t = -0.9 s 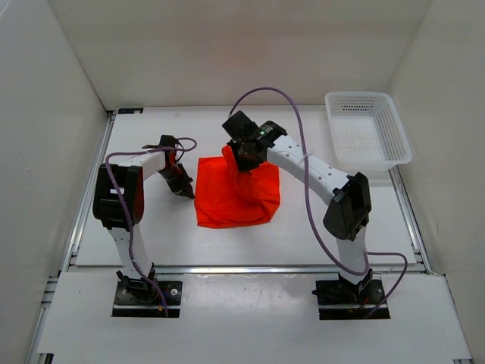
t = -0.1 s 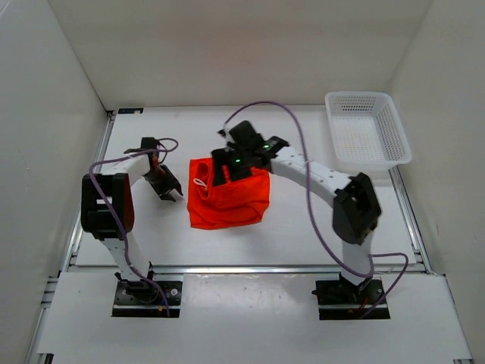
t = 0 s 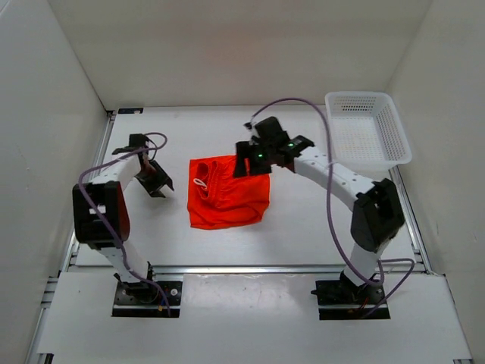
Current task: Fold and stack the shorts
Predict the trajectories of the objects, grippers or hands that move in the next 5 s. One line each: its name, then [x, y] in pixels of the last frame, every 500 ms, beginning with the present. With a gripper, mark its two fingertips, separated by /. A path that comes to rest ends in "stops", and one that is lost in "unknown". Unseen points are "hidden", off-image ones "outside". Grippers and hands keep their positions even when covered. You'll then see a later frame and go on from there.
orange shorts: [227, 193] [227, 192] [227, 191] [226, 191] [221, 191] [215, 192] [229, 196] [234, 201] stops
robot's left gripper: [166, 196]/[174, 189] [197, 178]/[220, 172] [194, 187]/[215, 182] [205, 186]/[207, 185] [196, 174]/[199, 173] [197, 178]/[200, 176] [208, 178]/[211, 176] [201, 212]/[221, 202] [199, 189]/[199, 188] [213, 186]/[213, 186] [205, 186]/[209, 185]
robot's right gripper: [233, 176]/[248, 174] [265, 182]/[285, 184] [266, 180]/[286, 182] [267, 181]/[289, 183] [250, 191]/[270, 195] [243, 196]/[243, 196] [266, 188]/[268, 188] [268, 191]/[291, 194] [266, 189]/[276, 190] [260, 206]/[262, 206] [252, 201]/[270, 202]

